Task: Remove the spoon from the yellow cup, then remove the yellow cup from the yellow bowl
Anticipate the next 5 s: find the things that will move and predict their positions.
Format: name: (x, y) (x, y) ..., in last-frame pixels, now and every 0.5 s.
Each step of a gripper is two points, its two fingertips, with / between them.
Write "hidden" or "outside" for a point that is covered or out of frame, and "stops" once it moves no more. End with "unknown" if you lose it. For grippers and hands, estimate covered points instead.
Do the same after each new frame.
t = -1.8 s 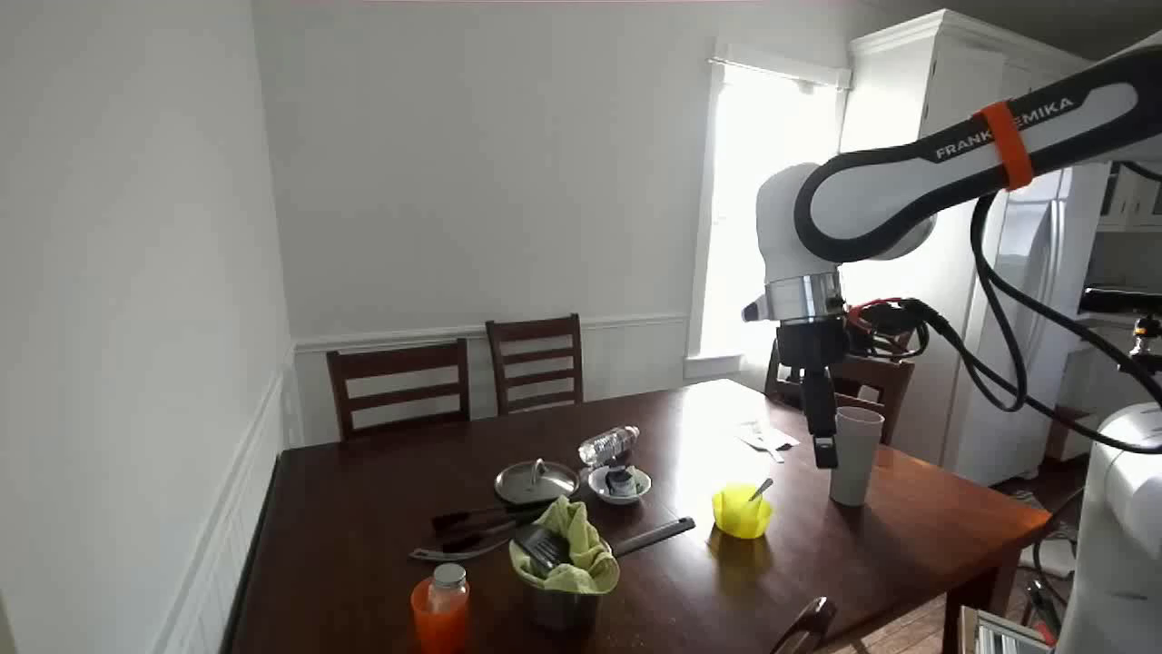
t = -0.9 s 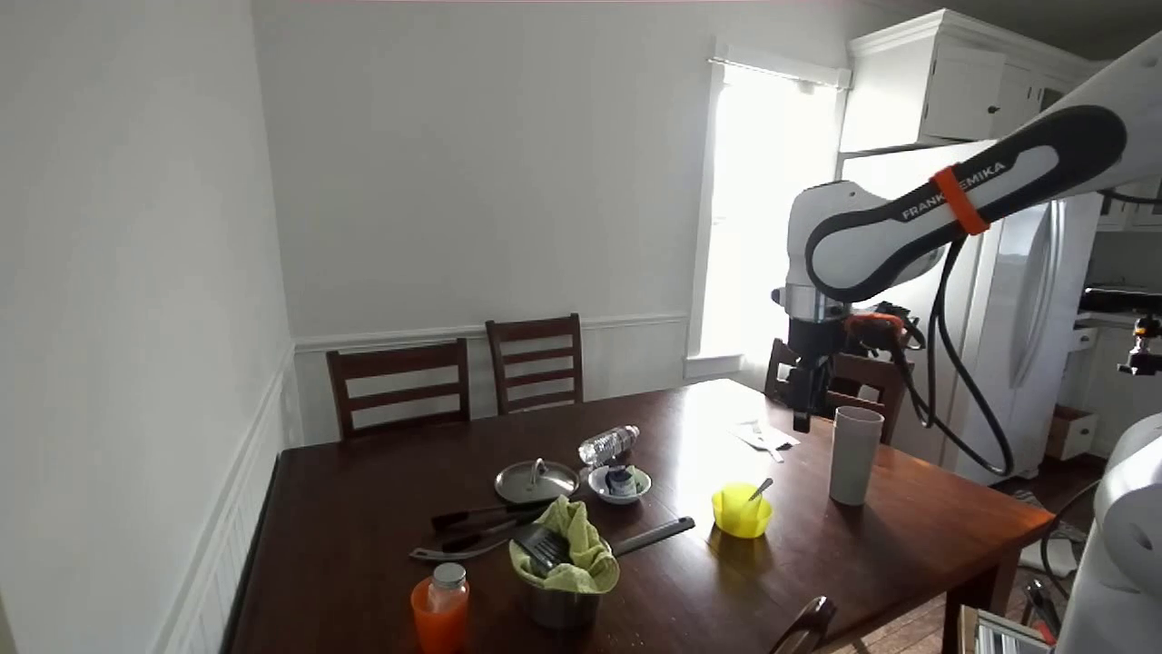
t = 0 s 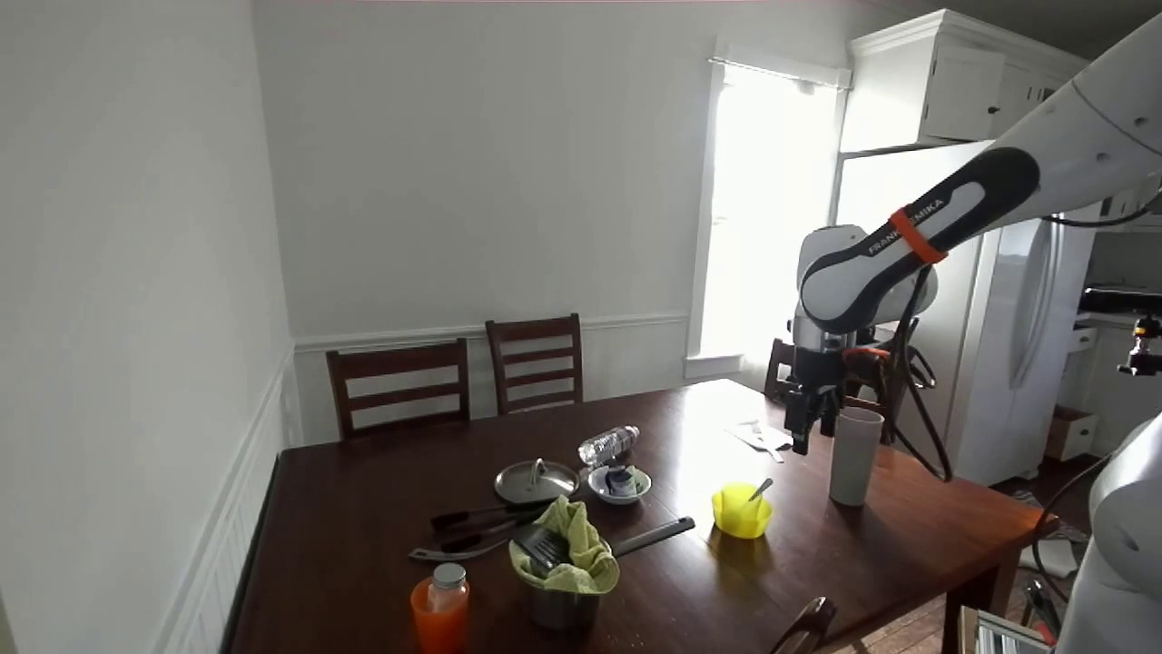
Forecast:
metal spoon: (752, 498) (752, 498) (752, 498) (752, 498) (750, 496) (747, 493) (744, 479) (738, 459) (733, 451) (722, 474) (713, 491)
gripper: (827, 435)/(801, 452) (824, 461)/(791, 464) (813, 467)/(779, 467) (791, 479)/(769, 479) (772, 489)/(767, 488) (764, 482)/(763, 482) (760, 476)/(760, 476) (756, 448)/(755, 448) (757, 441)/(756, 441) (739, 466)/(738, 467) (728, 482)/(727, 483)

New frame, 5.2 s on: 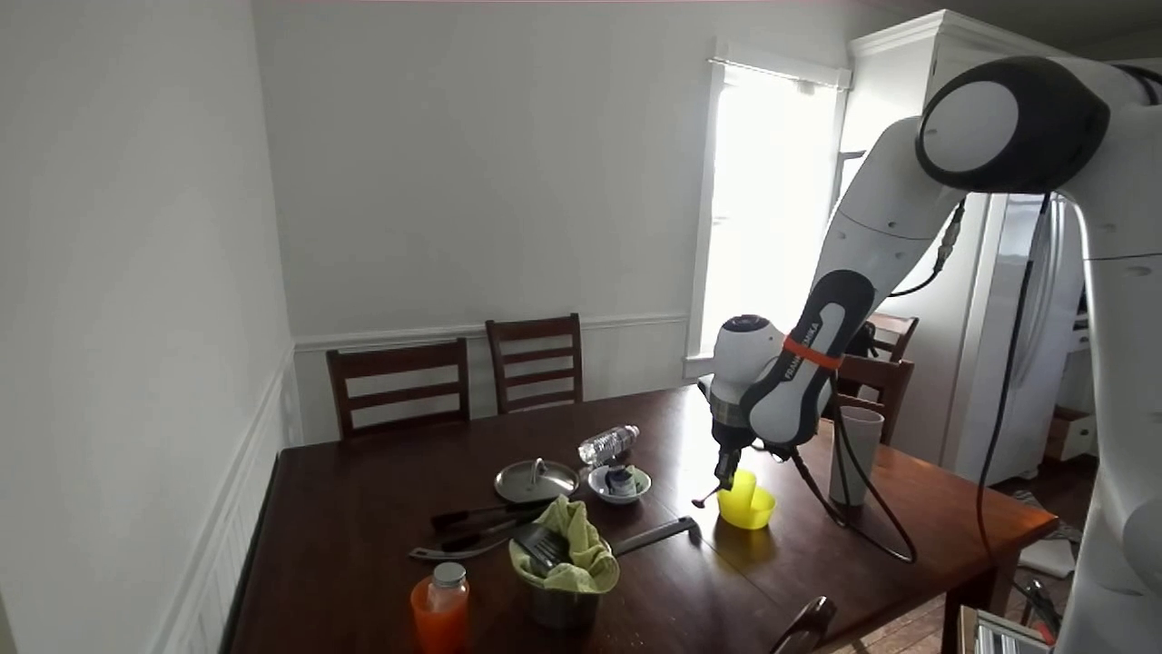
metal spoon: (710, 494) (709, 495) (694, 505) (698, 514) (702, 522) stops
gripper: (725, 486)/(725, 487) (725, 484)/(724, 485) (706, 495)/(706, 496) (707, 504)/(707, 512) (712, 499)/(710, 529) (746, 461)/(732, 498) (784, 453)/(756, 477) (786, 457)/(756, 478) (784, 458)/(748, 473) (764, 470)/(729, 479) (751, 477)/(734, 480)

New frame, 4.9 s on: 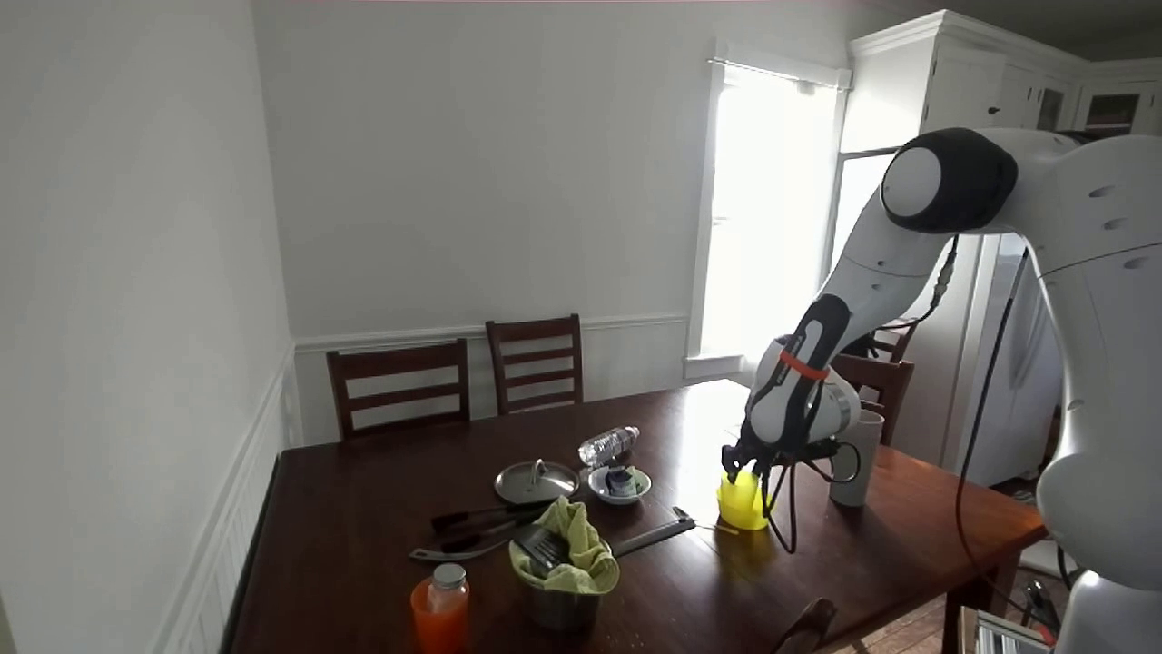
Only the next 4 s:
yellow cup: (737, 494) (732, 486) (731, 476) (756, 450) (765, 459) (768, 469) (767, 477) stops
gripper: (753, 476)/(730, 481) (741, 475)/(738, 475) (741, 462)/(739, 462) (768, 437)/(766, 437) (779, 446)/(777, 446) (781, 457)/(779, 457) (785, 463)/(773, 463) (798, 444)/(767, 444) (798, 424)/(763, 431)

